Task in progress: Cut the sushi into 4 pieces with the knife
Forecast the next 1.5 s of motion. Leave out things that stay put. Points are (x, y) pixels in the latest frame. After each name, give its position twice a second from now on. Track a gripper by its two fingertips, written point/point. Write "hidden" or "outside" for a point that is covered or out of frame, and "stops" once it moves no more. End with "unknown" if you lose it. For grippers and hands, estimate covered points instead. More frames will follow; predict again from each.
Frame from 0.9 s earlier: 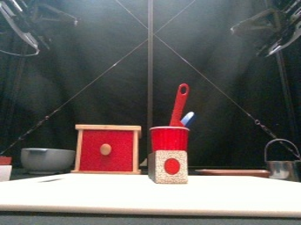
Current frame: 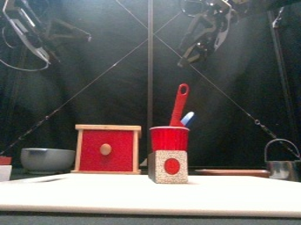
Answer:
left gripper: (60, 62)/(90, 38) (61, 63)/(91, 40) (60, 66)/(90, 43) (59, 67)/(90, 45)
right gripper: (179, 65)/(180, 47) (175, 90)/(178, 78) (176, 104)/(177, 97) (176, 113)/(176, 109)

